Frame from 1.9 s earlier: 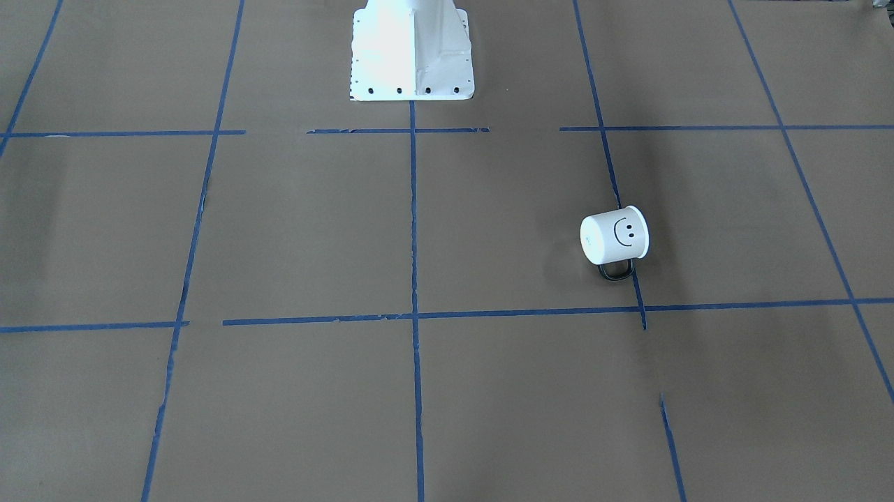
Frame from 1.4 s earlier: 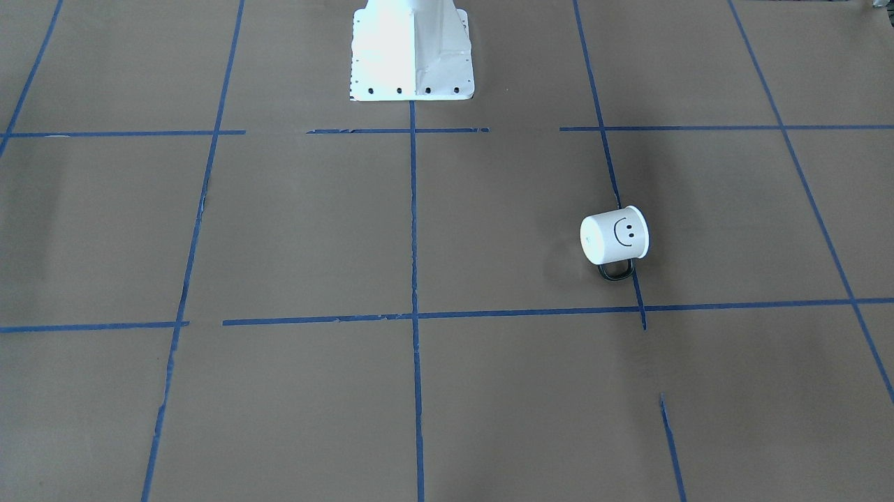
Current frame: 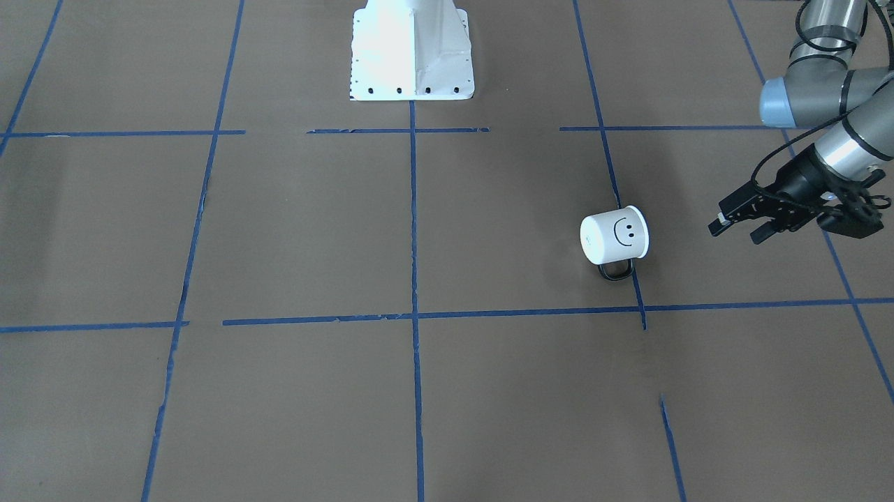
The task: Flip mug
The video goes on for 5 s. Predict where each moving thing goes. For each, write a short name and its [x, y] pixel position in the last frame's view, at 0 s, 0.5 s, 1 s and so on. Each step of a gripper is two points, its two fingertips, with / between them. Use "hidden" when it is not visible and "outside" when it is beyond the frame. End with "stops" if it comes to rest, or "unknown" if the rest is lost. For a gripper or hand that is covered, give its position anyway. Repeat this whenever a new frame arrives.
white smiley mug with black handle: [615, 238] [615, 238] [615, 238] [615, 238] [615, 238] [615, 238] [611, 236] [596, 230] [570, 230] [544, 230] [518, 232]
robot's left gripper: [732, 240]/[698, 232] [726, 238]/[701, 229] [717, 232]/[703, 221] [693, 228]/[683, 213] [660, 227]/[651, 212] [627, 224]/[618, 209] [615, 225]/[608, 213] [595, 215]/[594, 214] [576, 199]/[575, 198] [546, 201]/[544, 200] [498, 215]/[495, 214]

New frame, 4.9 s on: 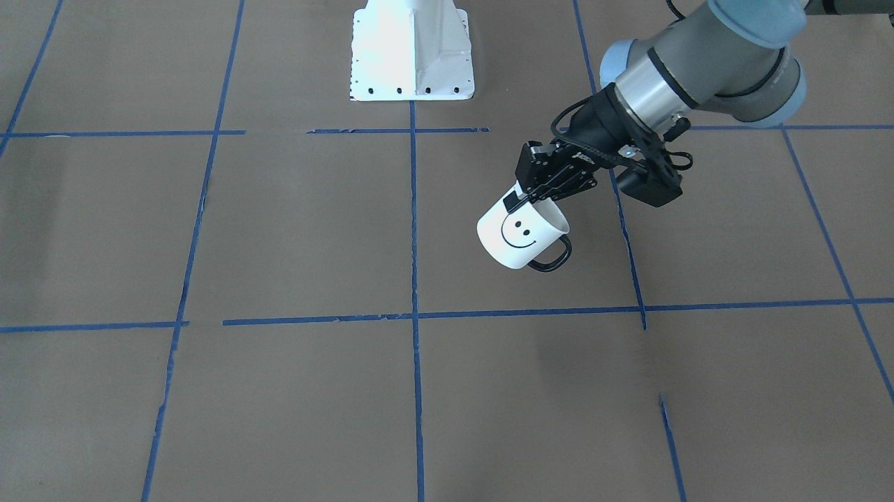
white smiley mug with black handle: [524, 230] [498, 236] [471, 242] [448, 244] [434, 234] [422, 224] [416, 215] [412, 211] stops
robot's left gripper: [511, 211]/[508, 210] [460, 222]/[456, 220] [438, 224]/[434, 223] [417, 228]/[413, 227] [404, 220]/[400, 220] [399, 207]/[396, 206] [397, 203]/[394, 202] [398, 197]/[382, 192] [408, 193]/[362, 180] [450, 205]/[396, 189] [554, 250]/[497, 227]

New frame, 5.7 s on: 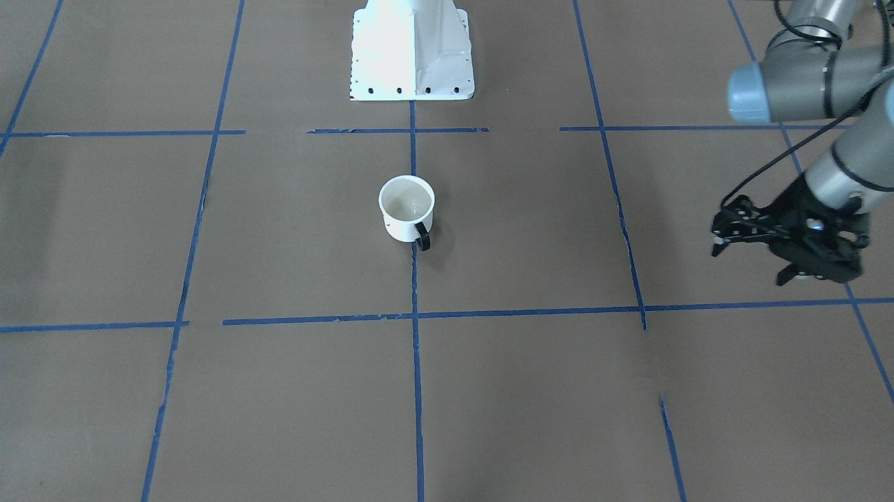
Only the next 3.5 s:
robot's left gripper: [826, 273]/[766, 247] outside outside outside stops

